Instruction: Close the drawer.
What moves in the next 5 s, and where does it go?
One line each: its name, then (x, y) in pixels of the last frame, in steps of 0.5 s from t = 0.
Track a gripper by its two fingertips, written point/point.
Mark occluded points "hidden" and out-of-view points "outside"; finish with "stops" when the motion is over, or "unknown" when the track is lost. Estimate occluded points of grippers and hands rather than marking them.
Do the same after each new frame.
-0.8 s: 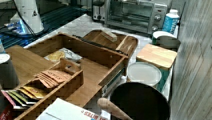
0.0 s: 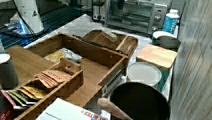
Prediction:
wooden drawer with black handle: (80, 61) (80, 61) (80, 61) (80, 61) (80, 61) (79, 62) (70, 68) (56, 78) (39, 90) stops
black robot gripper: (119, 9)/(121, 9) (113, 26)/(115, 25) (110, 36)/(112, 36) (107, 46)/(109, 46) (104, 47)/(106, 47) (100, 48)/(102, 48) (92, 53)/(94, 53) (80, 60)/(82, 60) (67, 69)/(69, 68) stops

